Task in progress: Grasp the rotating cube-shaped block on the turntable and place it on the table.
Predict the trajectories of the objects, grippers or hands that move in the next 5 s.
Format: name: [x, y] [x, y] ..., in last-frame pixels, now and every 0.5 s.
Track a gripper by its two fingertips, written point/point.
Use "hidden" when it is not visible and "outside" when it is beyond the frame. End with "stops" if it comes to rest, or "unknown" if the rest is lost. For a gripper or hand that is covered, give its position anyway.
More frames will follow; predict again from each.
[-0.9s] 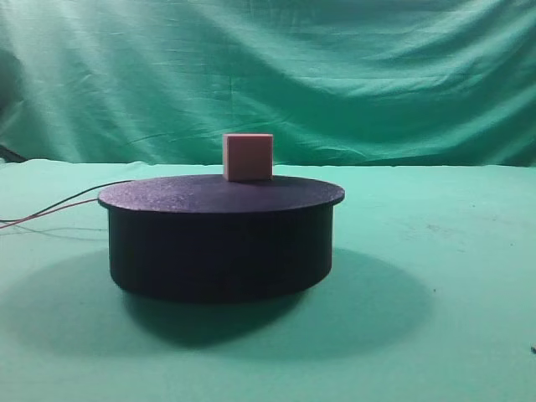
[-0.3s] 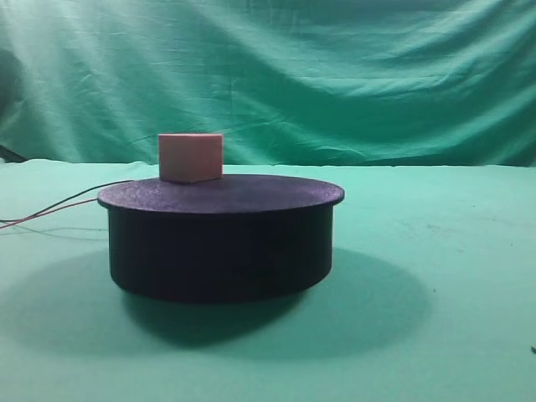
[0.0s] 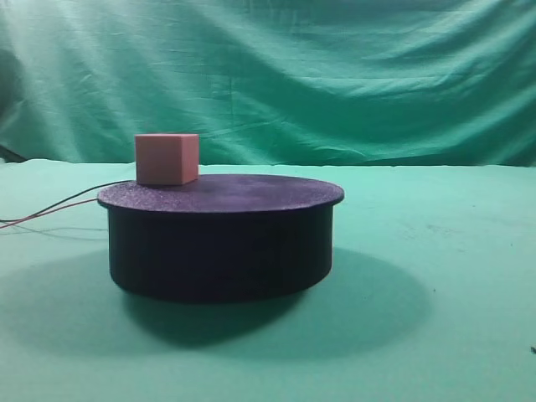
pink cube block: [167, 159] [149, 164] [170, 167] [221, 168] [273, 168] [288, 151] [292, 128] [357, 173] [423, 218] [475, 254] [475, 254]
black robot gripper: outside outside outside outside [337, 79]/[374, 91] [310, 102]/[350, 113] [275, 132]/[318, 141] [354, 90]/[392, 99] [433, 49]/[465, 58] [496, 15]/[523, 25] outside

